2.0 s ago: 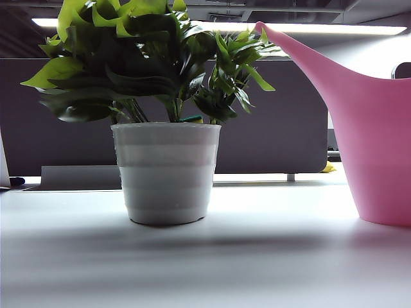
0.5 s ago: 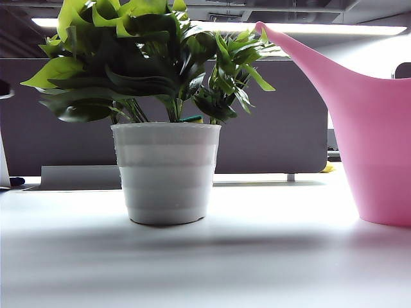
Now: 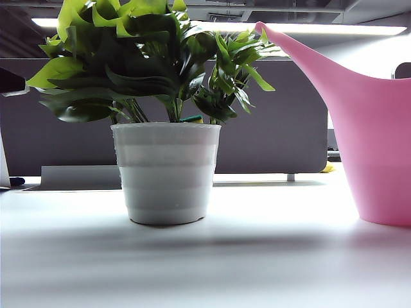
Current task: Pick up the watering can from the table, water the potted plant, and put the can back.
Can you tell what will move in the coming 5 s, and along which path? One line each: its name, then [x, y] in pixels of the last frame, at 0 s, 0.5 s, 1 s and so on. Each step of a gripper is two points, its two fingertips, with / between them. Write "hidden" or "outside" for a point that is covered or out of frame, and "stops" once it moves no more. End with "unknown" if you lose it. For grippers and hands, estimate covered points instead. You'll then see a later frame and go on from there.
pink watering can: [382, 132] [382, 132] [382, 132] [382, 132] [382, 132] [383, 132] [390, 113] [410, 55] [410, 16] hidden hidden
left gripper: [25, 80]/[29, 90] [25, 80]/[29, 90] [25, 80]/[29, 90] [25, 80]/[29, 90] [25, 80]/[29, 90] [25, 80]/[29, 90] [20, 81]/[23, 91] [3, 87]/[6, 95] outside outside outside

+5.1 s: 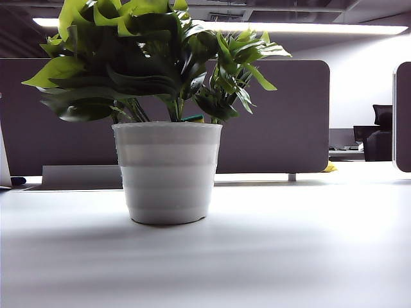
pink watering can: hidden [410, 0] [410, 0] [410, 0] [410, 0] [410, 0] [410, 2] [410, 13] [410, 41] [399, 80] [359, 124]

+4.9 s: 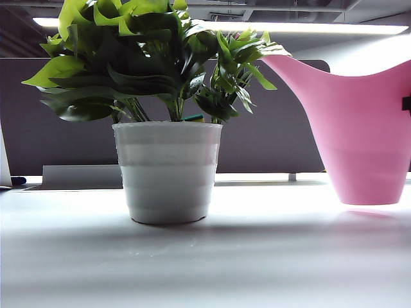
pink watering can: [360, 122] [355, 131] stops
right gripper: [403, 104]/[410, 103] [396, 115]/[406, 113] [396, 114]/[407, 112] [397, 126]/[409, 124] outside outside outside outside outside outside outside

